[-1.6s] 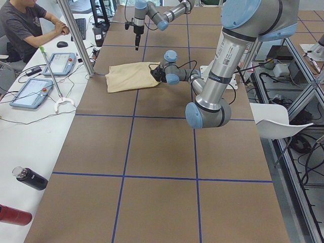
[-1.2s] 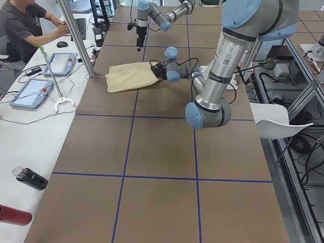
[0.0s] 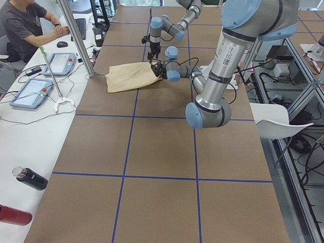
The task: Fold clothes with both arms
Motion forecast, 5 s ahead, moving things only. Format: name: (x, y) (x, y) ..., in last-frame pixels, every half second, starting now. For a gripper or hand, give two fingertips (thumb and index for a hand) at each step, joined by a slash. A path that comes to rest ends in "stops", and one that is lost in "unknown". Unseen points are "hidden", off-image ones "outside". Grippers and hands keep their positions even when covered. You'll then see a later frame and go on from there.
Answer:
robot's right gripper: (151, 64)/(156, 59) (154, 65)/(161, 60) (157, 67)/(164, 62) (158, 68)/(165, 63) (158, 69)/(164, 63) (157, 69)/(163, 64) (157, 70)/(163, 64) stops

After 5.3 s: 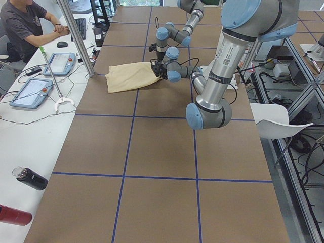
pale yellow garment: (133, 76) (133, 76) (133, 76) (135, 76) (142, 75) (153, 75) (158, 75) (155, 76) (152, 76) (150, 78) (149, 78)
human hand on the right: (57, 28)/(60, 32) (59, 27)/(62, 29) (61, 26)/(65, 26) stops
robot's left gripper: (161, 78)/(160, 77) (160, 78)/(160, 77) (160, 78)/(160, 77) (161, 78)/(160, 77) (165, 79)/(165, 78) (184, 77)/(184, 76) (188, 74)/(188, 73) (178, 71)/(178, 70) (166, 68)/(166, 67) (153, 69)/(153, 69) (148, 73)/(148, 72)
robot's right gripper: (159, 70)/(163, 66) (159, 69)/(161, 67) (160, 68)/(160, 68) (161, 67)/(161, 67) (168, 62)/(168, 62) (177, 63)/(177, 63) (181, 59)/(181, 59) (172, 56)/(172, 56) (157, 52)/(157, 52) (143, 56)/(143, 56) (137, 58)/(137, 58)

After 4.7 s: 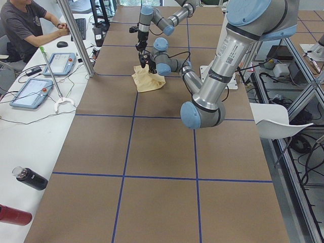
robot's left gripper: (150, 72)/(149, 71) (147, 73)/(147, 72) (146, 73)/(146, 73) (146, 75)/(146, 74) (146, 75)/(146, 74) (144, 79)/(141, 69) (138, 81)/(136, 70) (133, 85)/(131, 74) (133, 87)/(131, 76) (132, 89)/(130, 77) (128, 90)/(127, 78)
robot's right gripper: (140, 56)/(140, 56) (136, 59)/(136, 59) (136, 60)/(136, 60) (138, 63)/(138, 63) (138, 65)/(139, 64) (134, 64)/(140, 61) (139, 66)/(143, 62) (151, 74)/(151, 67) (149, 77)/(148, 69) (140, 77)/(139, 70) (131, 76)/(131, 68)

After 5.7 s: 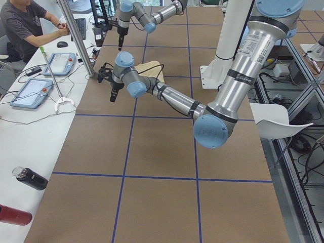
robot's left gripper: (111, 101)/(115, 89) (99, 110)/(105, 97) (96, 119)/(102, 107) (97, 133)/(106, 121) (101, 148)/(112, 135) (115, 167)/(125, 152) (127, 172)/(136, 156) (129, 172)/(137, 156) (129, 171)/(137, 155) (130, 172)/(137, 156) (133, 170)/(137, 153)
robot's right gripper: (120, 50)/(121, 43) (125, 28)/(126, 23) (132, 24)/(134, 19) (134, 14)/(136, 9) (142, 1)/outside (155, 1)/outside (160, 2)/outside (160, 4)/outside stops

